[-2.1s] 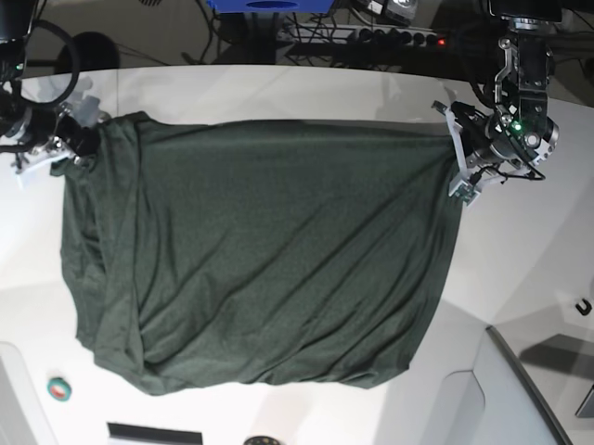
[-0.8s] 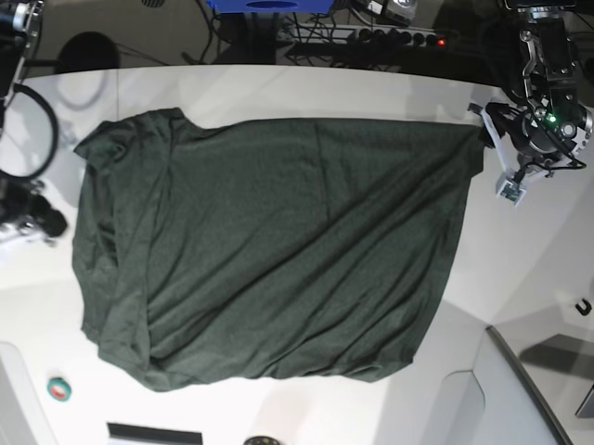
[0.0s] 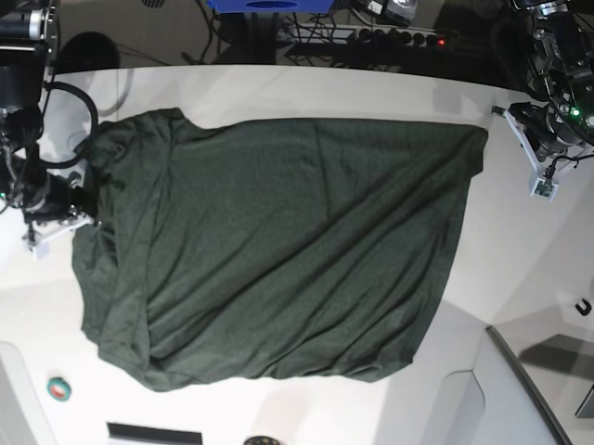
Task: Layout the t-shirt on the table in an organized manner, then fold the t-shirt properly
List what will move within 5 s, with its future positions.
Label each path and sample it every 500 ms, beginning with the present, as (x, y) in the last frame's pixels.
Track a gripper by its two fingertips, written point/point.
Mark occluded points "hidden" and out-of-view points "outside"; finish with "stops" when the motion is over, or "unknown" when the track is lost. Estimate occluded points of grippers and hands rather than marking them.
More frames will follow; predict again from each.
dark green t-shirt: (265, 244) (263, 243) (258, 240) (250, 236) (243, 232) stops
robot's left gripper: (528, 143)/(528, 143) (529, 144)/(529, 144) (529, 144)/(529, 144) (529, 145)/(529, 145) (511, 147)/(511, 147) (519, 116)/(508, 114) (485, 96)/(453, 99) (452, 125)/(423, 130) (426, 132)/(417, 134) (424, 130)/(423, 130) (436, 128)/(435, 128)
robot's right gripper: (93, 221)/(93, 221) (70, 207)/(70, 206) (58, 197)/(58, 197) (42, 193)/(42, 193) (45, 196)/(45, 196) (21, 150)/(6, 131) (40, 138)/(25, 122) (42, 145)/(27, 131) (49, 159)/(37, 142) (65, 166)/(53, 152) (67, 155)/(67, 154)

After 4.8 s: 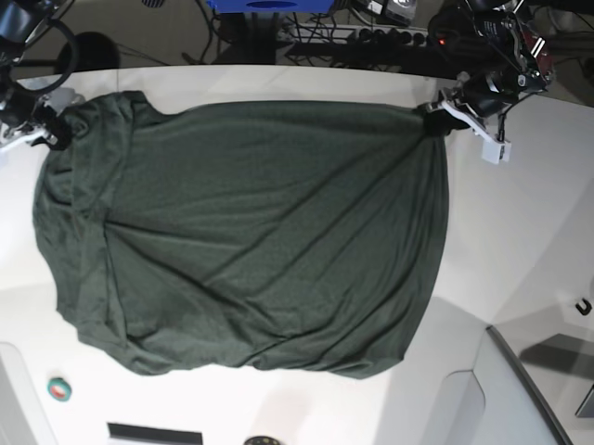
dark green t-shirt: (243, 232) (245, 233) (246, 249) (245, 261) (244, 268) stops
robot's left gripper: (431, 127)/(430, 127) (437, 143)/(436, 143) (429, 178)/(428, 178) (451, 195)/(450, 196) (434, 213)/(433, 213) (432, 220)/(431, 220) (448, 219)/(421, 226) (525, 201)/(484, 214) (536, 136)/(494, 142) stops
robot's right gripper: (66, 151)/(65, 151) (47, 179)/(47, 178) (72, 232)/(71, 230) (53, 230)/(52, 229) (50, 233)/(50, 231) (49, 236)/(47, 231) (43, 251)/(32, 231) (100, 199)/(87, 182) (113, 193)/(102, 175) (117, 193)/(106, 175) (120, 188)/(114, 179)

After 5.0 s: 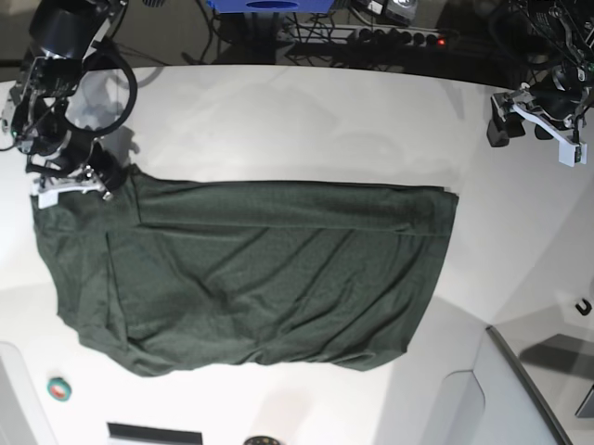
robot's left gripper: (535, 137)/(493, 142) (530, 129)/(488, 135) (530, 127)/(489, 133) (529, 122)/(488, 127) (529, 117)/(487, 122) (521, 121)/(497, 124) (509, 117)/(509, 117) (510, 115)/(509, 115) (510, 112)/(510, 112) (510, 112)/(510, 112) (461, 172)/(461, 172)
robot's right gripper: (120, 188)/(114, 179) (116, 194)/(115, 193) (113, 248)/(112, 247) (116, 288)/(115, 287) (134, 297)/(118, 281) (193, 239)/(192, 239) (228, 210)/(227, 210) (234, 222)/(233, 222) (249, 219)/(249, 219) (243, 253)/(242, 253) (220, 235)/(220, 235)

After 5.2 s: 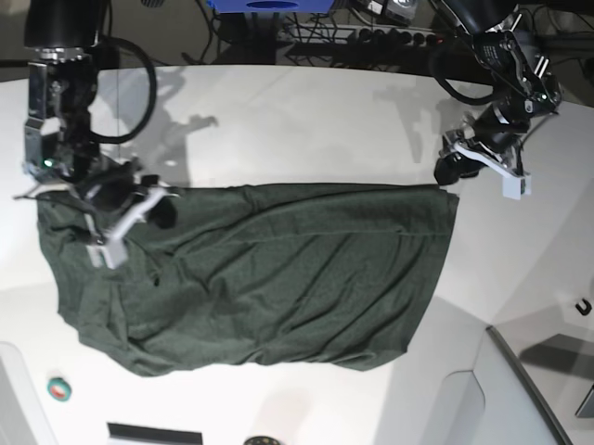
robot's left gripper: (458, 176)/(440, 182) (443, 194)/(425, 202) (434, 198)/(423, 204) (432, 203)/(425, 207) (434, 203)/(427, 207) (438, 212)/(431, 217) (428, 205)/(427, 206) (432, 213)/(431, 213) (440, 238)/(439, 239) (447, 280)/(446, 281) (465, 287)/(464, 288)
robot's right gripper: (179, 228)/(178, 228) (159, 223)/(159, 223) stops

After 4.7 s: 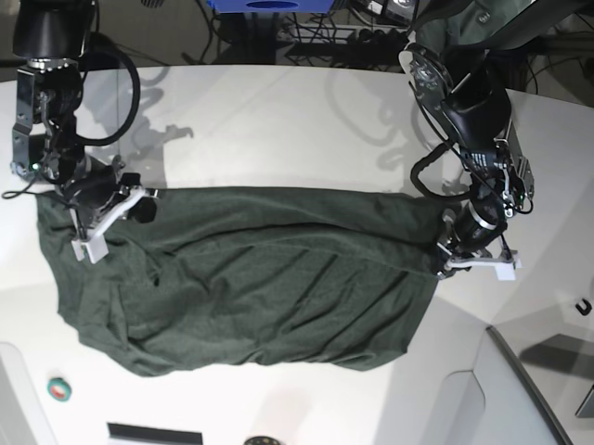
dark green t-shirt: (240, 276) (245, 284) (245, 284) (245, 284) (245, 284) (245, 284) (251, 278) (255, 273) stops
robot's left gripper: (440, 275)/(439, 276) (453, 299)/(453, 300) (451, 289)/(437, 309) (502, 180)/(483, 195) (467, 216)/(467, 216) (443, 253)/(443, 253) (468, 214)/(468, 214) (485, 213)/(485, 213) (511, 165)/(501, 170) (482, 170)/(468, 180) (460, 191)/(448, 203)
robot's right gripper: (157, 222)/(156, 221) (156, 217)/(156, 217) (155, 220)/(155, 220) (110, 225)/(110, 225) (118, 226)/(118, 226) (109, 211)/(108, 211) (99, 210)/(99, 210) (93, 207)/(93, 207) (60, 194)/(52, 158) (80, 222)/(75, 192) (86, 218)/(82, 197)

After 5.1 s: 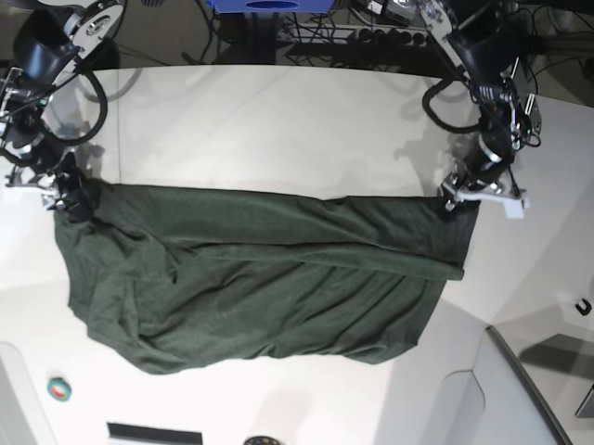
dark green t-shirt: (256, 273) (256, 273) (256, 273) (256, 262) (255, 258) (255, 262) (256, 250) (258, 222) (260, 193) (262, 175) (264, 171)
robot's left gripper: (452, 200)/(441, 212) (448, 219)/(439, 232) (443, 227)/(443, 228) (457, 215)/(456, 216) (475, 219)/(474, 219) (498, 274)/(497, 274) (491, 200)/(490, 200) (487, 145)/(486, 145) (482, 134)/(481, 135) (481, 118)/(479, 119) (478, 113)/(477, 113)
robot's right gripper: (86, 218)/(82, 196) (81, 217)/(77, 195) (84, 219)/(80, 202) (67, 224)/(66, 223) (51, 214)/(50, 213) (39, 259)/(38, 258) (45, 202)/(45, 201) (59, 148)/(59, 146) (56, 128)/(56, 127) (63, 119)/(63, 118) (65, 128)/(59, 109)

